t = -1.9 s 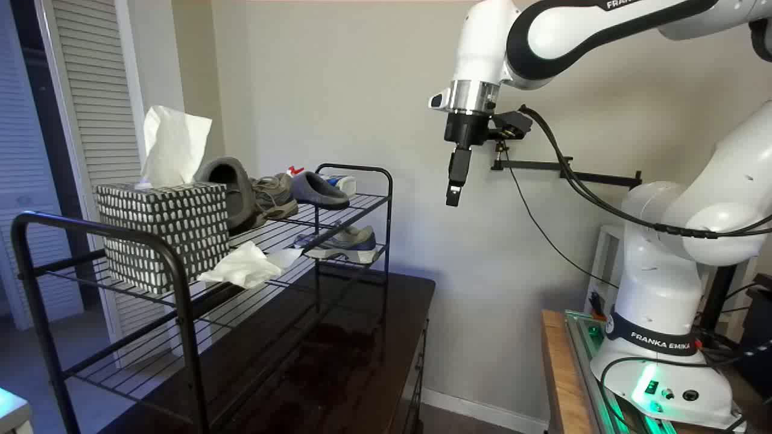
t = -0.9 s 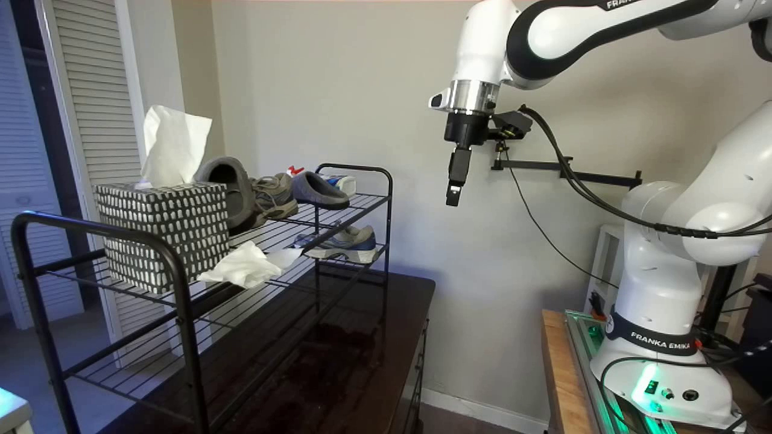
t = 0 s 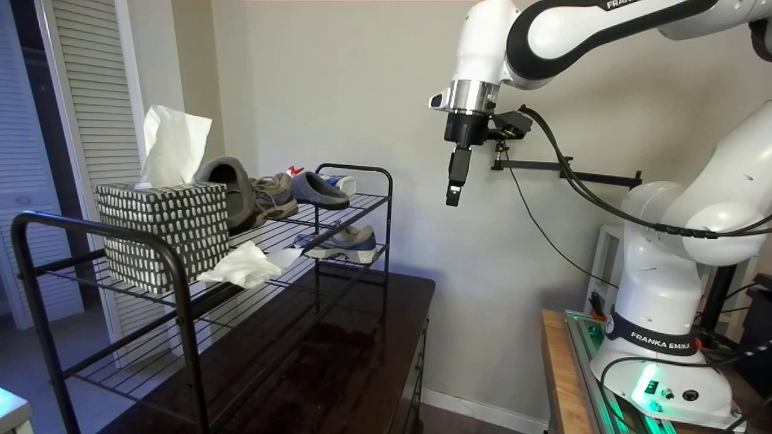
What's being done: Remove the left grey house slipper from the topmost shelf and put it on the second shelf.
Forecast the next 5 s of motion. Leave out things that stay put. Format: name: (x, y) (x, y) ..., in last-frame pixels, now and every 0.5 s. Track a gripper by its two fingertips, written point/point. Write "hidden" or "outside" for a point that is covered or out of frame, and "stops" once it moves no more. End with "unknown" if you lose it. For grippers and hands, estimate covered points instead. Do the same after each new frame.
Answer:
gripper: (450, 197)/(450, 205) (439, 190)/(438, 198) (406, 178)/(399, 184) (367, 175)/(354, 179) (358, 177)/(337, 177) (314, 183)/(277, 173) (265, 156)/(222, 142) (256, 147)/(216, 142) (258, 161)/(220, 165) (247, 164)/(221, 169) (235, 167)/(228, 169)

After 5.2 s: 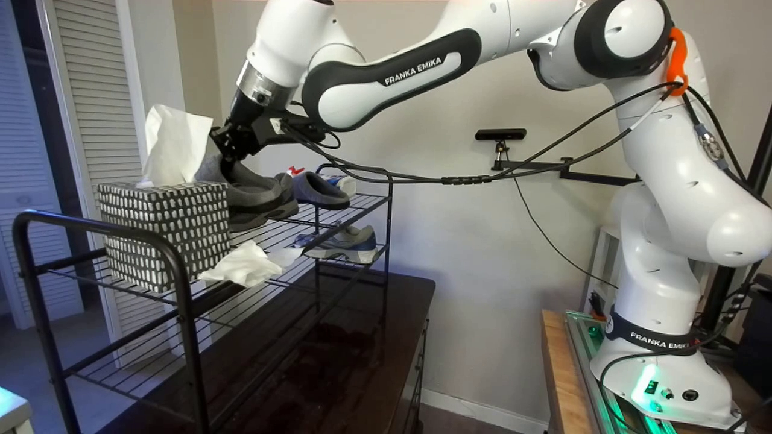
grey house slipper: (238, 187) (262, 167) (323, 187) (379, 226) (387, 244) (379, 250) (379, 266) (380, 283) (373, 278) (375, 286) (363, 287)
gripper: (230, 165)/(227, 165) (256, 141)/(254, 141) (321, 162)/(320, 162) (371, 212)/(370, 213) (380, 235)/(379, 235) (368, 232)/(367, 232) (373, 254)/(372, 254) (377, 271)/(377, 271) (373, 260)/(372, 260) (374, 269)/(374, 269) (369, 263)/(368, 263)

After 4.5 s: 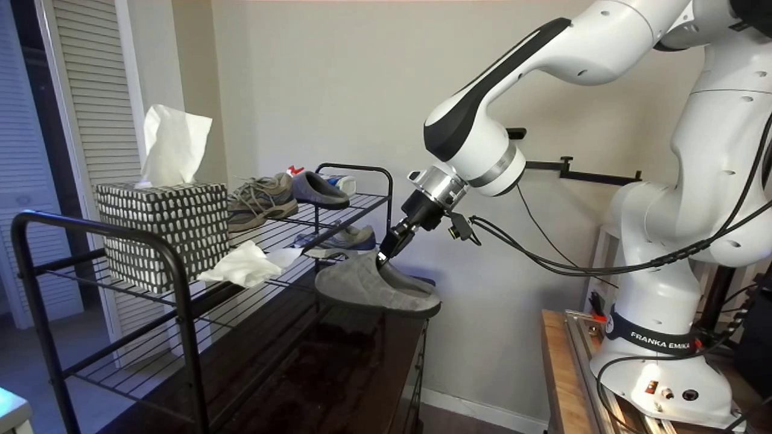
grey house slipper: (375, 287) (362, 287) (348, 287) (336, 287) (326, 288) (322, 291) (319, 309) (314, 309) (309, 306) stops
gripper: (374, 269)/(374, 269) (368, 262)/(367, 263) (354, 266)/(354, 267) (337, 269)/(336, 269) (329, 271)/(328, 271) (324, 270)/(323, 270) (323, 293)/(322, 293) (315, 275)/(314, 275) (312, 276)/(310, 276) (316, 273)/(304, 278) (338, 289)/(323, 301)

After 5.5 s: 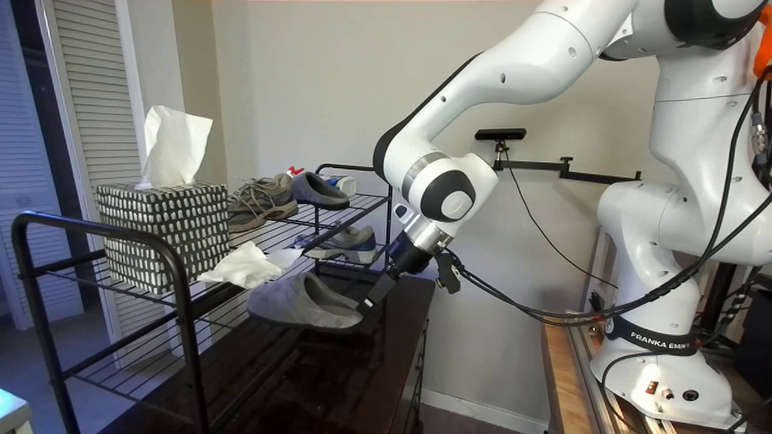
grey house slipper: (304, 304) (304, 304) (304, 304) (304, 304) (303, 304) (296, 305) (278, 311) (266, 311) (269, 302) (280, 293) (281, 295)
gripper: (372, 295)/(361, 311) (397, 338)/(397, 363) (379, 314)/(373, 332) (364, 310)/(355, 325) (353, 308)/(342, 323) (343, 309)/(337, 318) (328, 310)/(327, 311) (312, 308)/(311, 309) (315, 291)/(314, 291) (322, 292)/(315, 292) (337, 297)/(318, 301)

